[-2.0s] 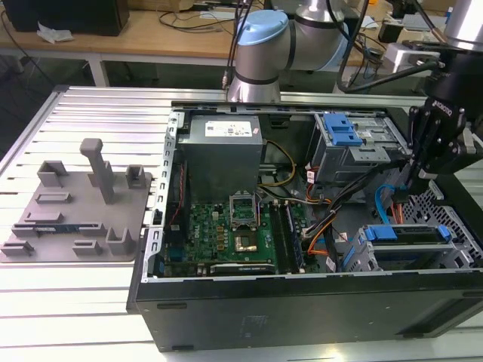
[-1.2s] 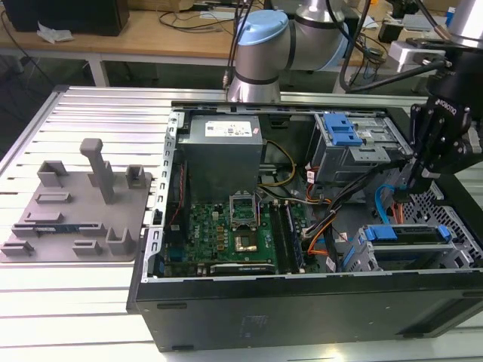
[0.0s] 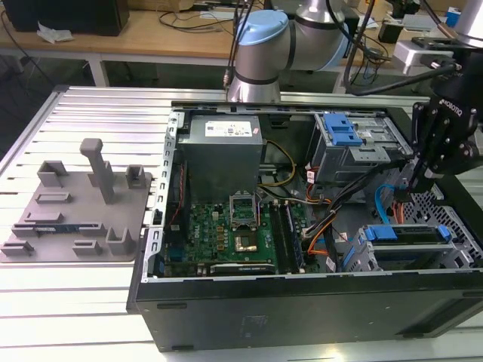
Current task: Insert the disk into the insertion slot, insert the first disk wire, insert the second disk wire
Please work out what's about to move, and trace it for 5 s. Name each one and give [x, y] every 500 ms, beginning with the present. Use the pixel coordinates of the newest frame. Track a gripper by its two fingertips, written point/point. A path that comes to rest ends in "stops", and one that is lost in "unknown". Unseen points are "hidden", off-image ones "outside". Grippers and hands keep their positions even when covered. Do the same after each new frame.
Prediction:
gripper: [420, 184]/[423, 187] [422, 188]/[425, 191] [424, 192]/[427, 196] [426, 194]/[428, 198] [425, 193]/[427, 197] [425, 192]/[427, 197] [426, 193]/[428, 197] [428, 193]/[430, 197] [429, 195]/[431, 199] [429, 197]/[431, 201] [432, 201]/[434, 205]

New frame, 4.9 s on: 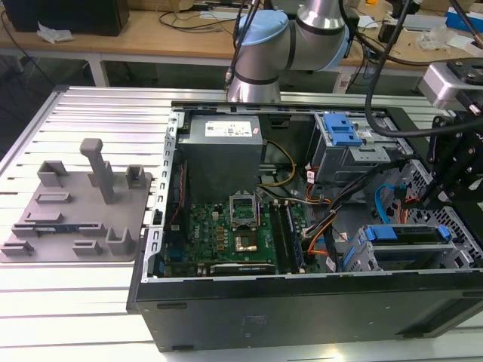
gripper: [431, 200]/[434, 204] [433, 204]/[436, 209] [433, 205]/[436, 209] [434, 206]/[436, 210] [435, 209]/[437, 213] stops

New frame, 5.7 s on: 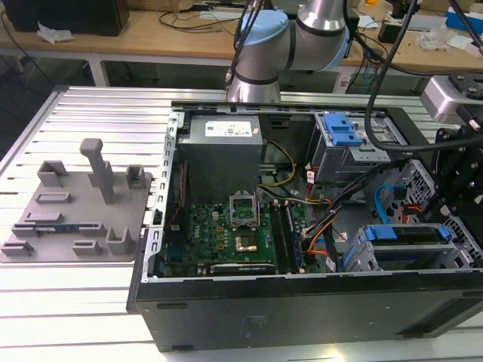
gripper: [434, 214]/[436, 218] [434, 215]/[436, 219] [434, 216]/[436, 220] [433, 216]/[435, 221] [432, 217]/[435, 222] [432, 218]/[434, 223] [431, 219]/[433, 224] [430, 220]/[432, 225] [430, 221]/[432, 226] stops

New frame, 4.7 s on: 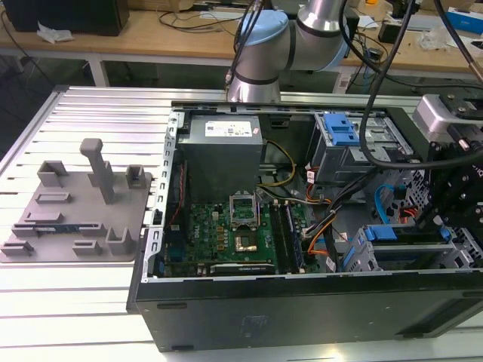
gripper: [428, 223]/[430, 227] [427, 224]/[429, 228] [425, 219]/[432, 232] [435, 206]/[442, 220] [440, 200]/[448, 213] [440, 199]/[448, 213] [440, 199]/[448, 213] [439, 197]/[446, 211] [433, 190]/[441, 203] [430, 187]/[438, 198] [418, 182]/[426, 192]

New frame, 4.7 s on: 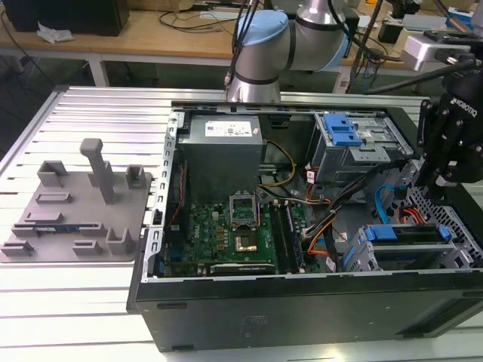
gripper: [425, 185]/[433, 196] [415, 182]/[423, 192] [408, 181]/[416, 190] [405, 184]/[413, 192] [404, 184]/[412, 192] [404, 186]/[412, 194] [403, 190]/[411, 198] [401, 191]/[409, 199] stops

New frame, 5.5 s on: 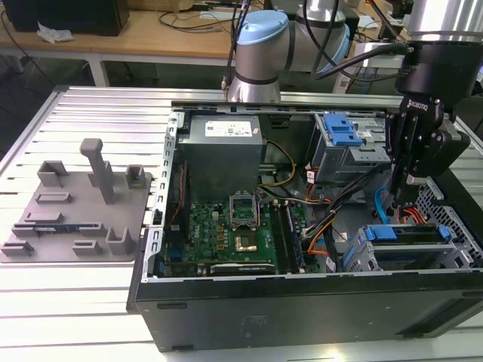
gripper: [400, 193]/[407, 200] [400, 193]/[407, 200] [402, 196]/[405, 198] [402, 196]/[404, 198] [403, 199]/[405, 201] [404, 203]/[406, 205] [402, 201]/[404, 204] stops

